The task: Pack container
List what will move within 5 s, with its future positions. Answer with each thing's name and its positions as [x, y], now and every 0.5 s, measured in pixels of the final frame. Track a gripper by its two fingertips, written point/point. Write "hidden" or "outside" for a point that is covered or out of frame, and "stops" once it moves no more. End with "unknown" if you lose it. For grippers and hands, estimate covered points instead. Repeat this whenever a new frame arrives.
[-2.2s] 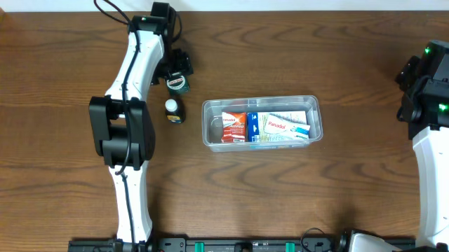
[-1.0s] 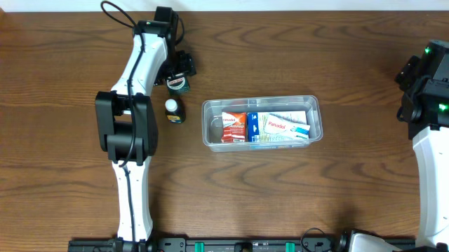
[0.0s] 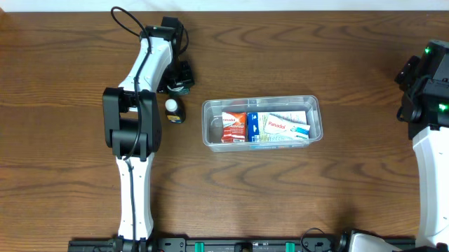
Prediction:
green Zam-Buk box: [177, 84] [174, 78] [181, 84] [213, 102] [234, 121] [234, 130] stops
robot's left gripper: [168, 91]/[187, 87] [164, 83]/[184, 78] [163, 86]/[185, 82] [208, 104]/[232, 106] [223, 127]/[246, 128] [223, 136]/[244, 136] [227, 132]/[248, 132] [226, 130]/[247, 130] [226, 130]/[247, 131] [224, 131]/[249, 131] [222, 126]/[253, 128]

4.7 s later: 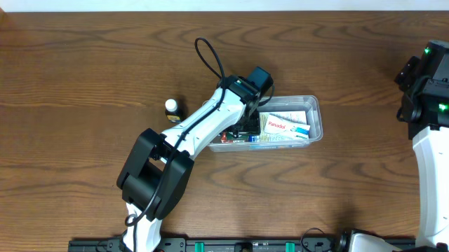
robot's left gripper: [223, 131]/[249, 131] [222, 119]/[254, 122] [159, 94]/[197, 90] [146, 104]/[181, 100] [152, 109]/[185, 105] [161, 112]/[180, 110] [167, 110]/[174, 110] [164, 115]/[172, 114] [187, 100]/[195, 100] [206, 109]/[213, 114] [207, 113]/[212, 120]

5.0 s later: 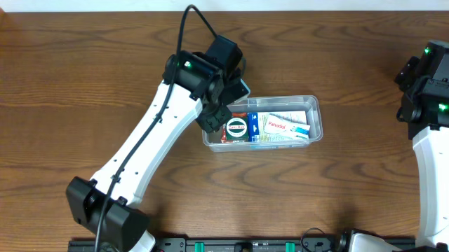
robot's left gripper: [207, 113]/[212, 120] [210, 114]/[214, 121] [214, 116]/[217, 123] [214, 114]/[217, 121] [212, 116]/[215, 122] [215, 116]/[219, 123] [218, 115]/[221, 121] [217, 114]/[220, 120] [209, 117]/[212, 123] [206, 111]/[218, 131] [212, 110]/[225, 137]

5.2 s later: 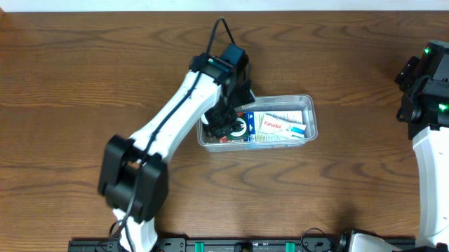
robot's left gripper: [211, 105]/[226, 133] [190, 79]/[218, 113] [127, 108]/[174, 148] [85, 164]/[138, 198] [68, 175]/[127, 186] [100, 121]/[148, 128] [120, 129]/[160, 135] [123, 138]/[160, 145] stops

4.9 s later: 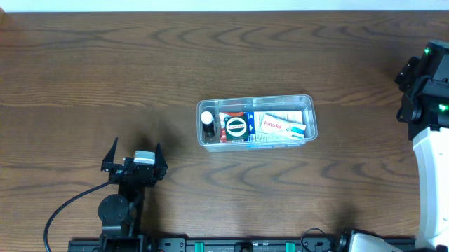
robot's left gripper: [120, 139]/[158, 144] [120, 139]/[158, 144] [120, 139]/[158, 144] [120, 139]/[158, 144] [120, 139]/[158, 144] [120, 139]/[158, 144] [120, 139]/[158, 144] [120, 139]/[158, 144] [115, 144]/[152, 139] [114, 146]/[147, 138] [114, 146]/[147, 138]
robot's right gripper: [421, 71]/outside [411, 76]/outside [385, 134]/[426, 157] [343, 131]/[380, 138] [329, 138]/[365, 142] [322, 141]/[360, 140] stops

